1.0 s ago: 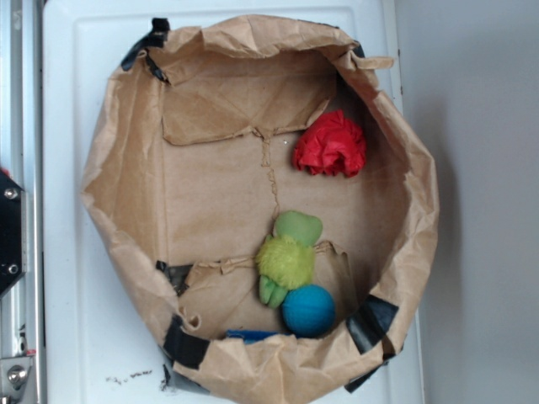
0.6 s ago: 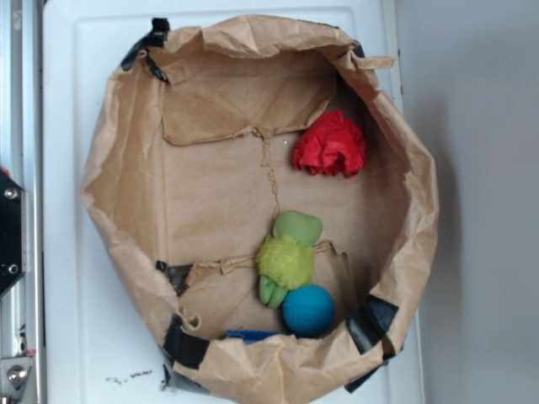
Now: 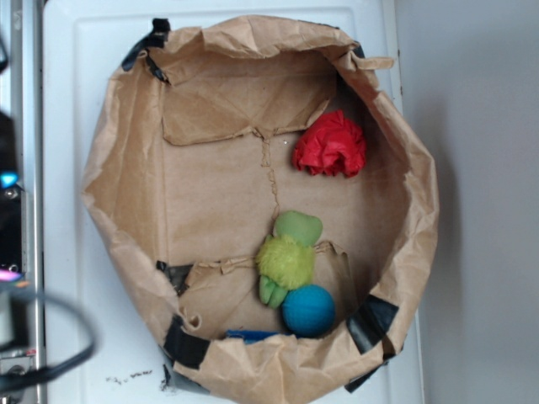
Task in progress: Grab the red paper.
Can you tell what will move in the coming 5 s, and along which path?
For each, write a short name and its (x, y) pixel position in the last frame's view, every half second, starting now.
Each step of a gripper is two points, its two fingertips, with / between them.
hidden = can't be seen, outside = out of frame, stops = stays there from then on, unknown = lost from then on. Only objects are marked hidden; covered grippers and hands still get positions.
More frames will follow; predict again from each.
crumpled red paper: (330, 146) (330, 146) (330, 146) (330, 146) (330, 146) (330, 146) (359, 130) (360, 143) (343, 142) hidden (343, 139)
green plush toy: (287, 257) (287, 257) (287, 257) (287, 257) (287, 257) (290, 252) (282, 259) hidden (277, 262) stops
robot's right gripper: (11, 195)/(9, 334) (54, 180)/(66, 311) (89, 187)/(99, 309) (232, 171)/(250, 264) (276, 181)/(300, 266) (288, 182)/(313, 259) (339, 183)/(367, 249) (348, 220)/(363, 252) (327, 231)/(335, 256) (340, 227)/(348, 255) (336, 203)/(323, 275)

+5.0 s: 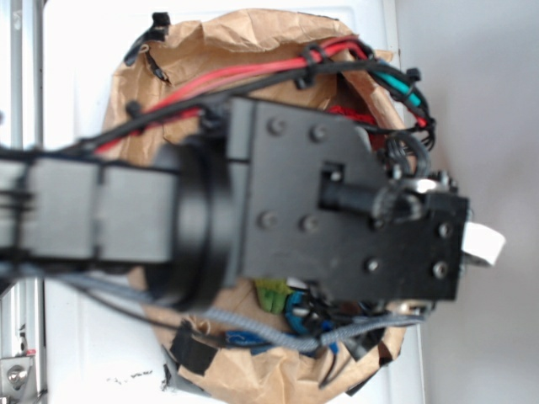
crumpled red paper: (343, 139) (343, 139) (343, 139) hidden (339, 141) (339, 141) (339, 141) (340, 145) (340, 149) (344, 167) (325, 172)
robot's right gripper: (336, 203)/(323, 275) (337, 199)/(316, 287) (336, 199)/(316, 287) (296, 169)/(299, 262) (305, 143)/(320, 226) (316, 139)/(332, 221) (314, 144)/(338, 221) (322, 111)/(358, 183) (342, 120)/(386, 184) (339, 149)/(375, 200) (332, 159)/(363, 211)

